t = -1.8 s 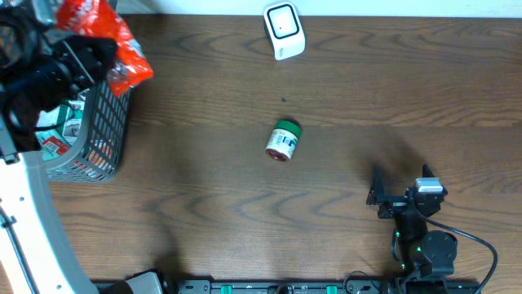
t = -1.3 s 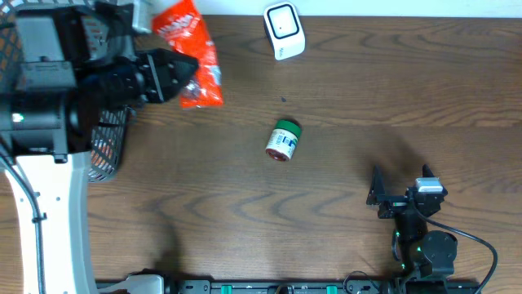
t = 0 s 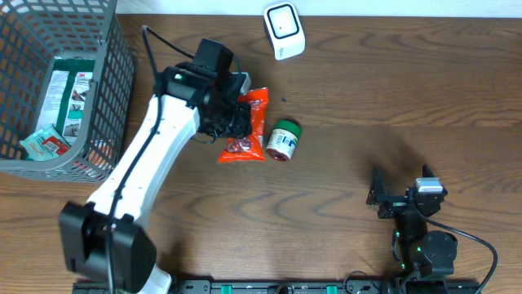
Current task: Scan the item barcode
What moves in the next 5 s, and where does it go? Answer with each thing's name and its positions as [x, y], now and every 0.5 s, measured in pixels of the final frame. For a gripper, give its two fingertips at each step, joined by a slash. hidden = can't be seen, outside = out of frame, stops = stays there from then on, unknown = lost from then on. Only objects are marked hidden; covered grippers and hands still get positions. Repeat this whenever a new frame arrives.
robot's left gripper: [242, 129]/[249, 130] [238, 122]/[246, 123] [238, 132]/[241, 132] [213, 123]/[243, 124] [201, 125]/[229, 121] [193, 94]/[225, 92] [134, 45]/[177, 42] [56, 38]/[102, 24] [20, 38]/[67, 20] outside/[35, 25] outside/[23, 39]

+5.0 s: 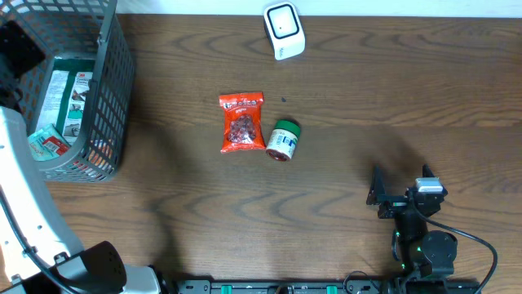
red stick sachet: [62, 152] [62, 152] [62, 152] [62, 152] [62, 152] hidden [53, 137] [44, 120] [56, 108] [147, 112] [212, 152]
robot's left gripper: outside/[21, 40] outside/[26, 60] [25, 119]/[59, 95] [39, 147]/[59, 126] [57, 162]/[72, 144] [64, 155]/[65, 153] [14, 115]/[15, 113] [12, 97]/[13, 96] [26, 83]/[28, 82] [147, 93]/[148, 93] [219, 141]/[220, 141]

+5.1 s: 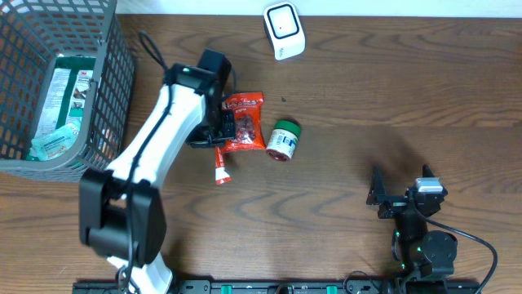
robot's left gripper: [220, 144]/[221, 144] [220, 150]/[222, 150] [212, 152]/[230, 151] [208, 148]/[234, 146] [186, 120]/[221, 117] [136, 99]/[174, 90] [117, 80]/[157, 71] [59, 63]/[102, 46] [53, 71]/[96, 53] [55, 78]/[99, 60] [55, 78]/[99, 60]

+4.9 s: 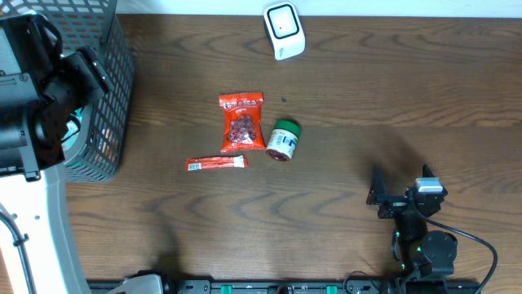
robot's left gripper: [55, 78]/[99, 60] [55, 78]/[99, 60] [56, 78]/[99, 60] [68, 77]/[109, 61] outside/[34, 53] [22, 121]/[50, 97] [53, 150]/[59, 120] [60, 159]/[58, 130] [64, 161]/[61, 135] [65, 160]/[63, 139] [65, 158]/[63, 141]

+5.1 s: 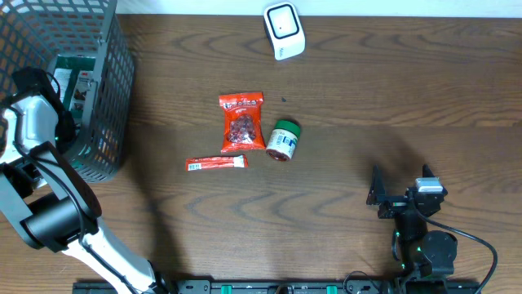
light teal wipes packet: hidden [62, 137] [62, 137] [62, 137] hidden [89, 81] [241, 95] [322, 122] [329, 143] stops
robot's left gripper: [64, 156]/[63, 142] [58, 133]/[67, 112] [54, 135]/[68, 105] [64, 135]/[68, 125] [31, 107]/[36, 97] [96, 91]/[104, 84] [248, 101]/[257, 102] [323, 130]/[331, 133] [322, 140]/[347, 147] [267, 94]/[303, 99] [174, 107]/[211, 99]

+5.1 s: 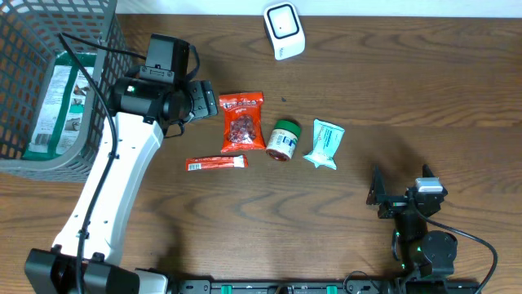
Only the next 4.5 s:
robot's right gripper: [376, 167]/[420, 166] [376, 167]/[420, 166] [376, 167]/[420, 166] [375, 165]/[418, 162] [386, 130]/[434, 130] [334, 127]/[352, 130] [310, 144]/[334, 146] [308, 142]/[329, 144] [312, 145]/[331, 147] [322, 146]/[323, 146]

